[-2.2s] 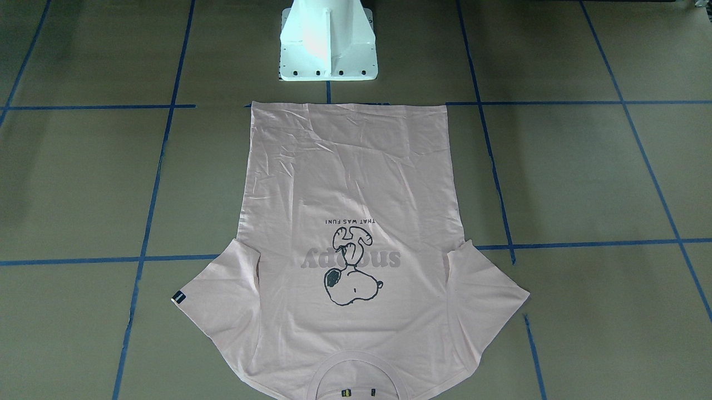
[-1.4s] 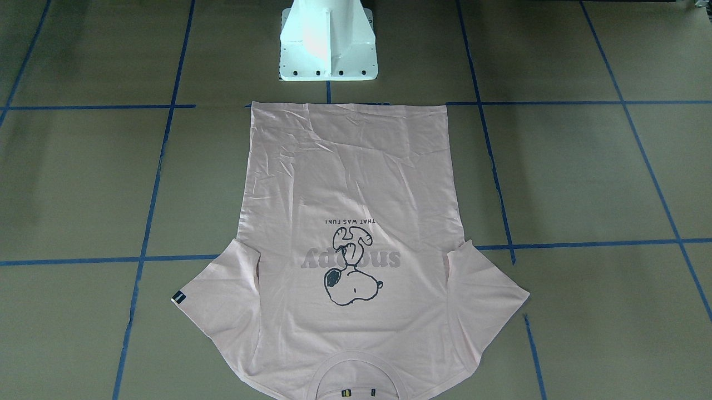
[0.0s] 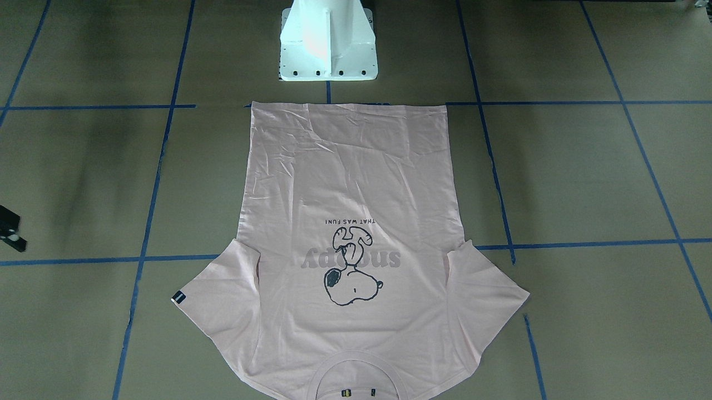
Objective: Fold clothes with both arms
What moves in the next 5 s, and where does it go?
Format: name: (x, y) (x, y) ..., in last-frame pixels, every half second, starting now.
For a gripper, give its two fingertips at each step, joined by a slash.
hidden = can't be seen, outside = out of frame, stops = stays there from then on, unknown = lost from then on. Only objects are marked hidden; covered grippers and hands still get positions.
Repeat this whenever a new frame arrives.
robot's left gripper: outside outside/(687, 190) outside/(685, 190) outside/(684, 189) outside/(684, 188) outside/(684, 188) outside/(684, 188) outside/(684, 188) outside/(684, 188) outside/(675, 191) (687, 235)/(645, 217)
robot's right gripper: (26, 249)/outside (152, 275)/(106, 284) (181, 298)/(153, 301) (193, 296)/(167, 299) (194, 296)/(169, 298) (185, 298)/(179, 298) (195, 300)/(194, 300) (251, 298)/(250, 298) (284, 295)/(277, 294) (307, 290)/(269, 289) (220, 294)/(167, 304)

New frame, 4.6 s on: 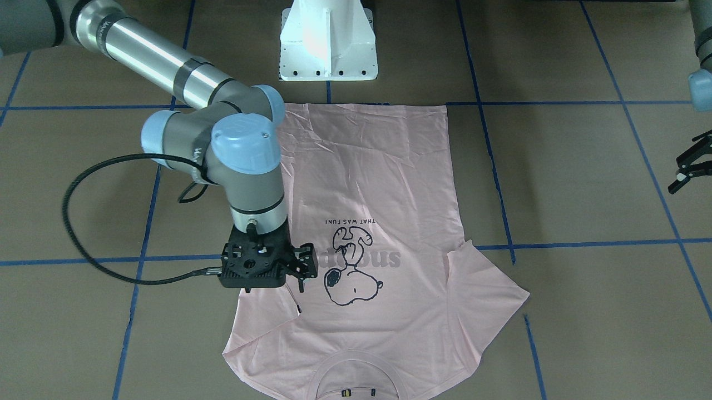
robot's left gripper: outside/(671, 194) (661, 245)/(623, 231) (564, 276)/(535, 273) (537, 297)/(513, 297) (535, 298)/(515, 298) (528, 296)/(511, 296) (521, 296)/(515, 296) (507, 293)/(506, 293) (455, 285)/(454, 285) (424, 288)/(423, 288) (437, 270)/(407, 270)
robot's right gripper: (299, 289)/(251, 289) (179, 294)/(126, 308) (116, 285)/(66, 304) (113, 284)/(63, 303) (112, 285)/(62, 304) (112, 285)/(62, 303) (111, 285)/(61, 303) (111, 285)/(61, 303) (112, 285)/(62, 304) (114, 285)/(64, 304) (128, 278)/(79, 294)

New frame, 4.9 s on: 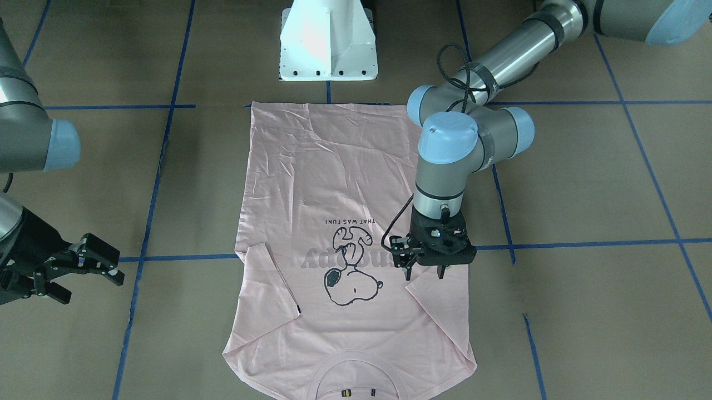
robot's left gripper: (435, 277)/(409, 278) (449, 219)/(405, 212) (440, 164)/(400, 153) (443, 131)/(415, 125) (459, 124)/(436, 120) (452, 119)/(435, 116) (448, 115)/(432, 111) (445, 113)/(432, 110) (439, 112)/(438, 112) stops
robot's right gripper: (122, 281)/(72, 299) (192, 223)/(149, 234) (249, 129)/(210, 135) (279, 91)/(245, 95) (275, 90)/(242, 94) (275, 90)/(242, 93) (275, 90)/(242, 93) (276, 89)/(242, 93) (276, 90)/(243, 93) (271, 102)/(244, 102) (265, 110)/(246, 109)

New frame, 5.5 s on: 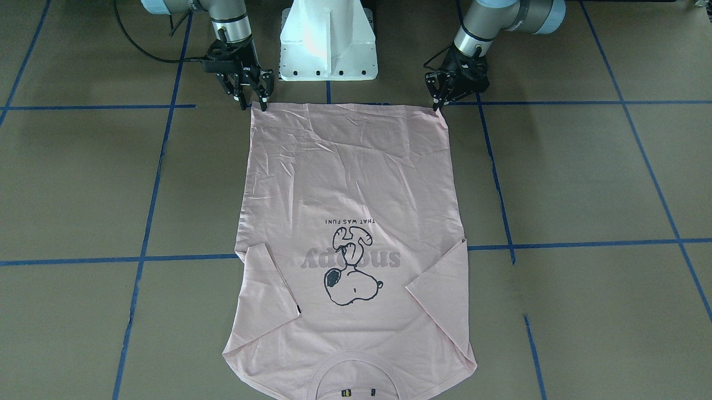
pink Snoopy T-shirt: (350, 260) (350, 260) (350, 257) (345, 221) (342, 196) (344, 224) (346, 252) (347, 254) stops
robot's left gripper: (435, 111)/(434, 111) (435, 111)/(434, 111) (433, 109)/(433, 108) (427, 69)/(427, 69) (419, 22)/(419, 21) (429, 88)/(428, 88) (454, 163)/(453, 163) (466, 231)/(465, 231) (487, 296)/(479, 295) (521, 307)/(474, 300) (516, 272)/(470, 262)
robot's right gripper: (265, 110)/(246, 109) (263, 108)/(254, 108) (260, 106)/(259, 106) (249, 69)/(248, 69) (243, 31)/(242, 31) (243, 84)/(242, 84) (230, 184)/(229, 184) (233, 248)/(232, 247) (239, 318)/(224, 314) (240, 328)/(195, 323) (234, 311)/(186, 309)

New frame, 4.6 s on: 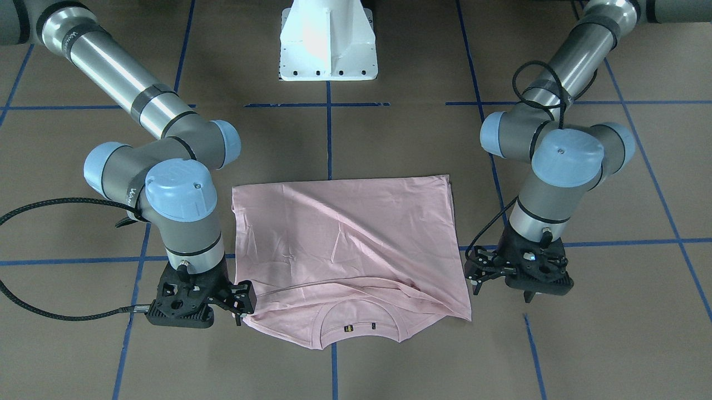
pink Snoopy T-shirt: (349, 257) (349, 257) (349, 257) (349, 257) (358, 258) (377, 260) (396, 262) (414, 272) (430, 286) (438, 292) (438, 292)
robot's left gripper: (523, 301)/(475, 293) (511, 258)/(466, 248) (482, 207)/(447, 200) (452, 185)/(430, 180) (447, 184)/(434, 182) (454, 180)/(453, 180) (509, 217)/(509, 217) (549, 311)/(548, 311) (580, 352)/(563, 348) (601, 337)/(551, 324) (597, 334)/(547, 320)
robot's right gripper: (239, 322)/(191, 318) (232, 308)/(183, 307) (231, 305)/(182, 304) (230, 305)/(182, 304) (229, 305)/(181, 304) (228, 304)/(180, 303) (231, 301)/(183, 300) (237, 296)/(190, 295) (249, 291)/(202, 290) (309, 267)/(275, 264) (341, 248)/(316, 245)

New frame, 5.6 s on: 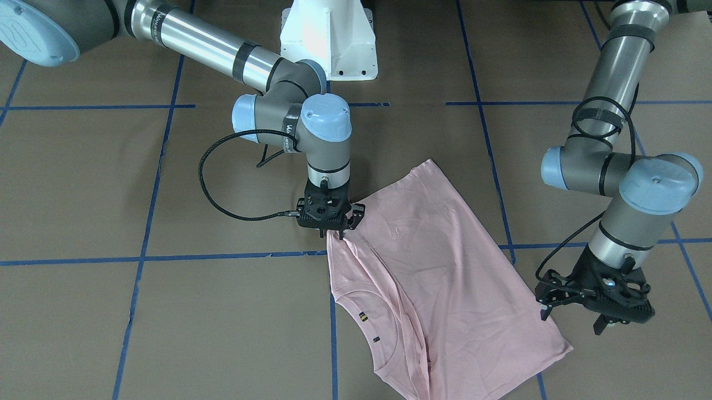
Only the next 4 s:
pink Snoopy T-shirt: (438, 292) (436, 291) (433, 289) (408, 267) (376, 238) (355, 219) stops
robot's left gripper: (593, 333)/(544, 319) (593, 333)/(544, 318) (591, 332)/(542, 318) (574, 324)/(525, 310) (515, 298)/(471, 285) (447, 212)/(409, 202) (431, 134)/(398, 125) (411, 122)/(392, 120) (402, 112)/(384, 110)
robot's right gripper: (342, 237)/(324, 235) (335, 235)/(331, 235) (332, 229)/(331, 229) (303, 196)/(302, 196) (286, 146)/(285, 146) (292, 130)/(291, 129) stops

